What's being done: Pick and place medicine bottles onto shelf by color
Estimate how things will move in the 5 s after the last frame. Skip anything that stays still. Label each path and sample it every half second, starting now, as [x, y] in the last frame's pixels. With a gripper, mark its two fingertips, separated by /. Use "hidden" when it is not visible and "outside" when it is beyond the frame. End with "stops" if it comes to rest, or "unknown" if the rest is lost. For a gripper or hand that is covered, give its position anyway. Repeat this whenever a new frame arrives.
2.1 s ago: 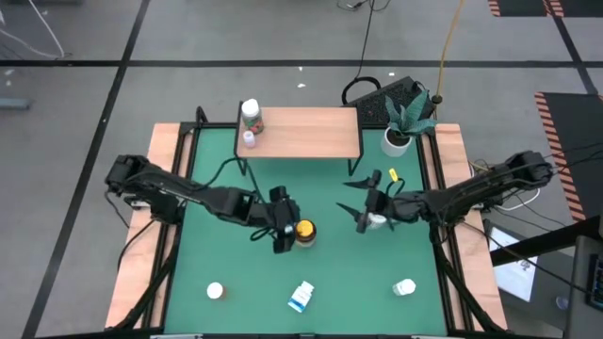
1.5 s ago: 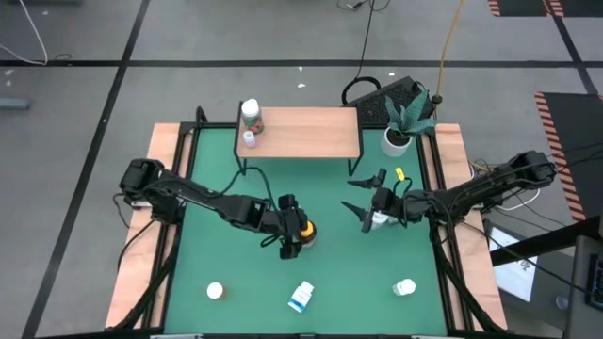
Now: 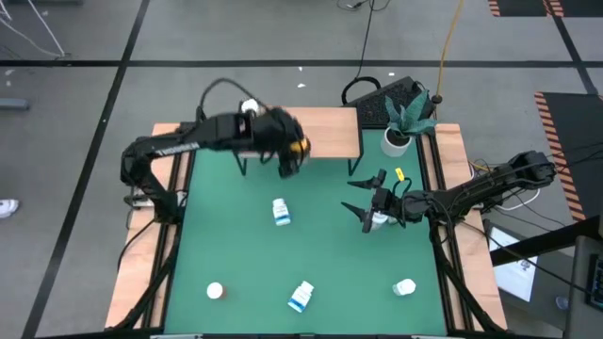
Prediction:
amber bottle with yellow cap: [300, 150] [286, 115] [281, 102] [281, 104] [279, 104] stops
robot's left gripper: [296, 132]/[301, 147] [276, 89]/[284, 101] [275, 86]/[283, 98] [274, 87]/[281, 98] [269, 89]/[276, 101] [268, 84]/[275, 96] [270, 87]/[277, 99] [269, 87]/[278, 101] [257, 74]/[270, 91] [258, 137]/[269, 153] [276, 201]/[288, 213]

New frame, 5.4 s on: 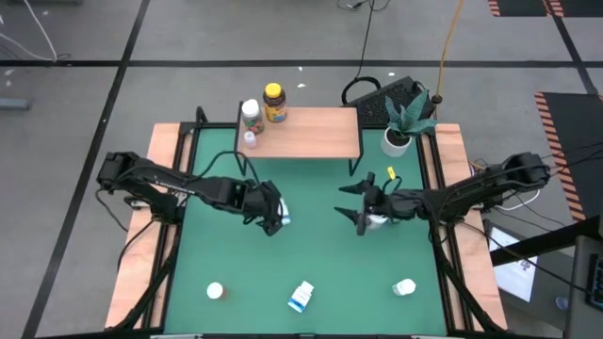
white bottle with purple label: [376, 217] [376, 217] [376, 217] [375, 217] [368, 217] [362, 217] [357, 218] [355, 220] [350, 224] [337, 235] [324, 247]
robot's left gripper: [270, 200]/[280, 215] [304, 198]/[309, 218] [326, 195]/[327, 215] [326, 190]/[327, 210] [326, 191]/[327, 211] [326, 191]/[327, 211] [326, 191]/[327, 211] [326, 193]/[327, 213] [327, 195]/[327, 215] [327, 208]/[326, 228] [326, 218]/[323, 238]
robot's right gripper: [333, 207]/[338, 190] [347, 210]/[350, 193] [392, 220]/[395, 204] [383, 226]/[386, 211] [369, 230]/[371, 214] [366, 225]/[368, 206] [360, 228]/[362, 207] [354, 226]/[356, 208] [348, 231]/[347, 213] [335, 243]/[329, 225] [327, 251]/[318, 235]

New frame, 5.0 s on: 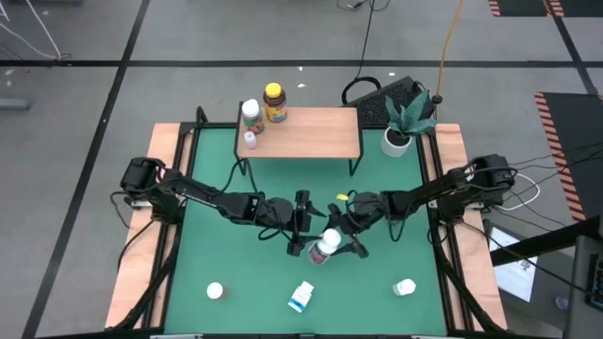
white bottle with purple label: [324, 247] [323, 246] [324, 235] [327, 229] [328, 223] [326, 220] [326, 220] [332, 227] [333, 232] stops
robot's left gripper: [326, 218]/[323, 238] [326, 215]/[324, 236] [321, 208]/[320, 228] [322, 208]/[322, 228] [314, 211]/[314, 231] [322, 212]/[322, 231] [322, 211]/[322, 231] [319, 204]/[320, 224] [330, 214]/[326, 236] [332, 218]/[323, 243] [336, 220]/[328, 243]
robot's right gripper: [327, 251]/[318, 235] [325, 250]/[317, 233] [326, 240]/[321, 223] [328, 238]/[322, 220] [330, 226]/[327, 207] [328, 229]/[324, 209] [330, 229]/[326, 209] [336, 233]/[331, 215] [337, 242]/[330, 224] [334, 242]/[326, 225] [332, 241]/[325, 224]

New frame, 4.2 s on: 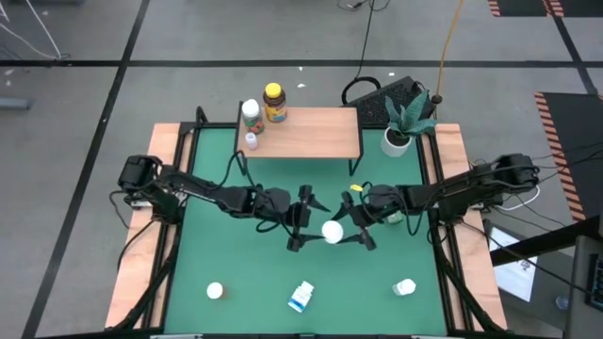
white bottle with purple label: [332, 232] [330, 231] [329, 231] [327, 226] [325, 219] [311, 178] [285, 125] [277, 123] stops
robot's left gripper: [330, 210]/[325, 235] [332, 219]/[324, 243] [335, 221]/[329, 240] [335, 216]/[330, 234] [330, 206]/[328, 225] [312, 162]/[317, 180] [283, 108]/[293, 122] [273, 106]/[284, 119] [274, 105]/[287, 120] [270, 100]/[283, 120] [279, 129]/[287, 151]
robot's right gripper: [336, 243]/[328, 225] [332, 241]/[325, 224] [332, 241]/[325, 224] [331, 238]/[324, 220] [329, 233]/[323, 211] [335, 201]/[339, 175] [355, 195]/[359, 171] [355, 194]/[359, 170] [355, 194]/[359, 170] [346, 195]/[352, 173] [387, 204]/[403, 190]

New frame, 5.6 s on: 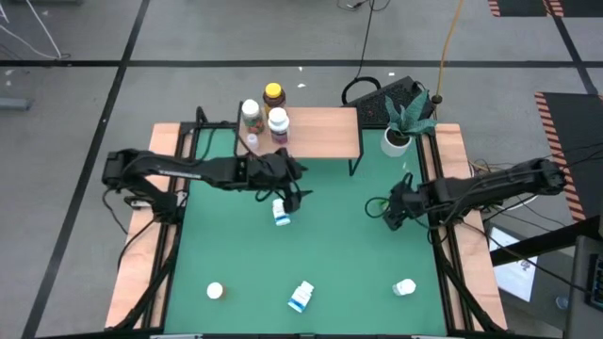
bottle with green cap: [391, 211] [384, 210] [371, 223] [357, 235] [351, 218] [345, 202] [338, 185] [336, 186] [335, 187] [332, 193] [331, 203]
robot's left gripper: [307, 169]/[312, 190] [313, 173]/[318, 193] [323, 193]/[321, 216] [339, 211]/[333, 236] [330, 188]/[333, 212] [335, 176]/[342, 197] [332, 170]/[342, 188] [333, 171]/[340, 182] [333, 173]/[339, 184] [334, 177]/[338, 189] [337, 196]/[336, 210]
robot's right gripper: [389, 219]/[405, 208] [382, 220]/[389, 214] [362, 242]/[354, 232] [358, 244]/[348, 233] [336, 206]/[339, 193] [343, 189]/[352, 177] [334, 192]/[342, 181] [334, 192]/[343, 180] [331, 195]/[340, 180] [331, 210]/[339, 188] [345, 233]/[338, 211]

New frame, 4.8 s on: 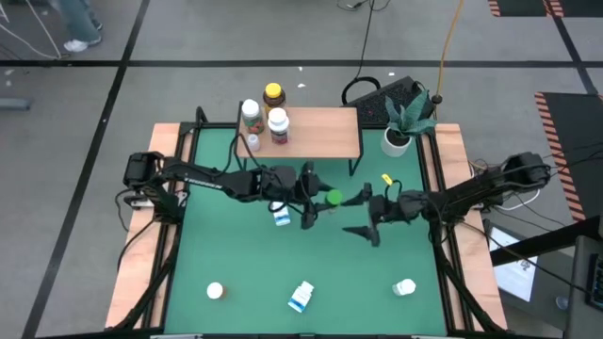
bottle with green cap: [331, 201] [333, 207] [334, 208] [334, 205] [334, 201] [334, 199] [334, 197] [330, 196] [326, 195] [310, 187] [301, 182]
robot's left gripper: [336, 191]/[336, 205] [338, 199]/[336, 213] [339, 199]/[337, 213] [339, 196]/[338, 211] [338, 190]/[338, 207] [337, 186]/[338, 208] [337, 189]/[338, 202] [336, 189]/[337, 203] [328, 186]/[329, 200] [314, 177]/[317, 190] [290, 160]/[295, 173]
robot's right gripper: [342, 229]/[340, 206] [337, 219]/[336, 198] [336, 226]/[332, 206] [334, 218]/[333, 206] [333, 212]/[333, 199] [333, 209]/[334, 197] [333, 207]/[334, 194] [332, 208]/[334, 194] [333, 210]/[335, 190] [346, 204]/[349, 184] [355, 201]/[357, 182]

